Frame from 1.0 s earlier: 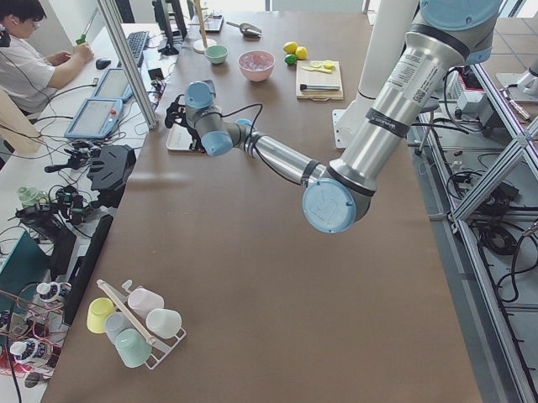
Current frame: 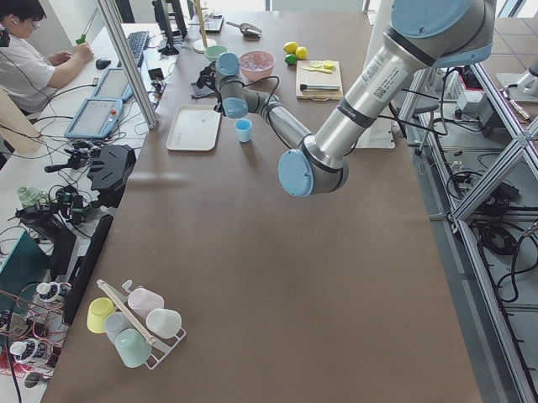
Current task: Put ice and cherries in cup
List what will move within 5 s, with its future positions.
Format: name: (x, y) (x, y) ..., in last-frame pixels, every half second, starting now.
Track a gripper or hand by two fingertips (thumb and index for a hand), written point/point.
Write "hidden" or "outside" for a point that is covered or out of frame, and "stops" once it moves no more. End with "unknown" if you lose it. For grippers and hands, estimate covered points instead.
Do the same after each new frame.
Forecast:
metal rod with green handle: (88, 26) (88, 26) (88, 26) (83, 25) (77, 23) (70, 21) (68, 23) (66, 26) (65, 29) (69, 30) (72, 31)
human hand on the right: (79, 44)/(86, 43) (79, 44)/(86, 43) (79, 44)/(86, 43) (77, 42)/(84, 40) (75, 39)/(82, 37) (73, 36)/(79, 33) (72, 40)/(79, 37) (71, 45)/(78, 43) (70, 50)/(77, 48) (70, 54)/(78, 52) (70, 55)/(78, 54)
robot's left gripper: (223, 110)/(226, 105) (237, 113)/(240, 109) (238, 120)/(241, 116) (235, 125)/(241, 115) (217, 131)/(226, 114) (190, 150)/(198, 131) (164, 179)/(175, 158) (153, 211)/(162, 187) (153, 225)/(162, 200) (175, 240)/(183, 214) (192, 240)/(199, 214)

